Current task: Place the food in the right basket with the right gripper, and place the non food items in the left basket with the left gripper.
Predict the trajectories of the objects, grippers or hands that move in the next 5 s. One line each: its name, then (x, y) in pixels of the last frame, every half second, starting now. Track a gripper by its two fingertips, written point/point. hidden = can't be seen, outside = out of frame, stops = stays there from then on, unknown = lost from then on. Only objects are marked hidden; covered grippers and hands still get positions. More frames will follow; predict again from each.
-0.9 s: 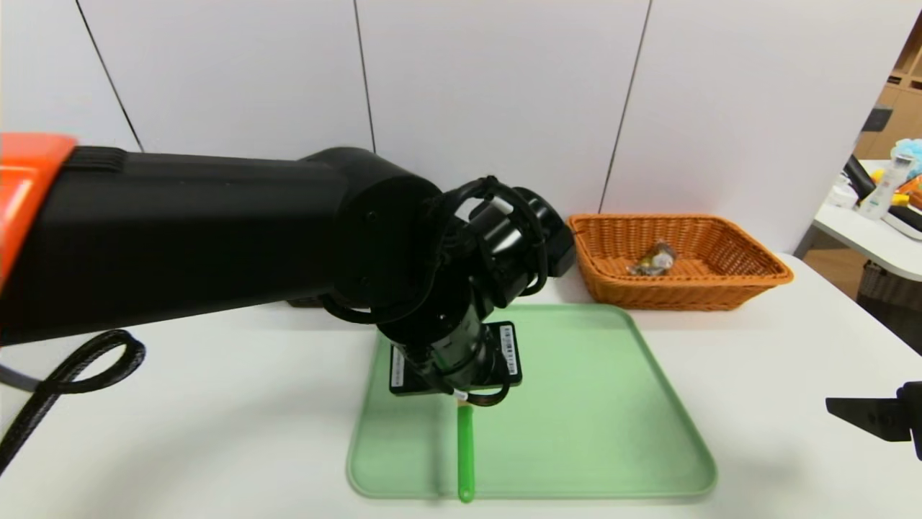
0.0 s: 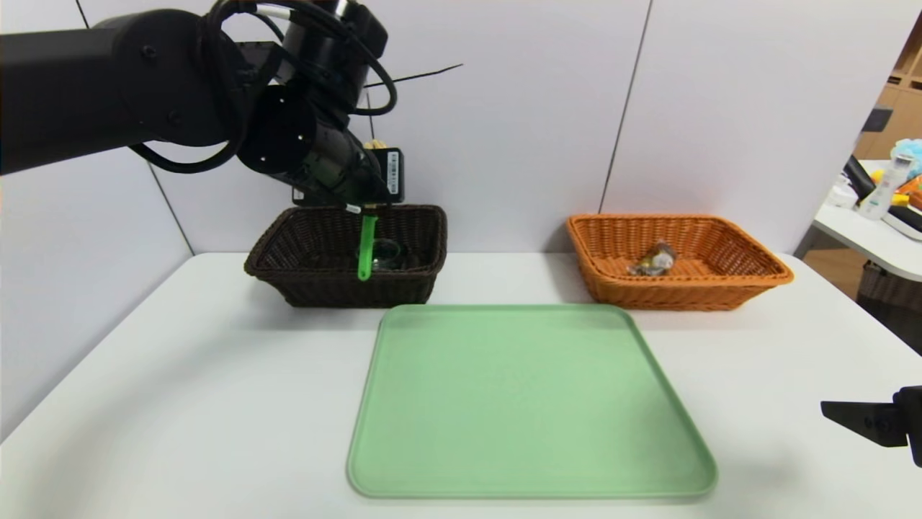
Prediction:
wooden pasta spoon with green handle: (370, 209) (330, 194) (324, 207) (323, 228) (334, 247) (344, 261) stops
robot's left gripper: (372, 191)/(375, 191) (331, 178)/(334, 178) (325, 204)/(327, 204) (310, 206)/(331, 207) (296, 199)/(342, 200) (287, 177)/(353, 174) (173, 182)/(274, 177) outside/(54, 197) outside outside outside
robot's right gripper: (830, 410)/outside (829, 414)/outside (827, 417)/outside (824, 421)/outside (824, 418)/outside (818, 392)/outside (836, 395)/outside (894, 424)/outside outside outside outside

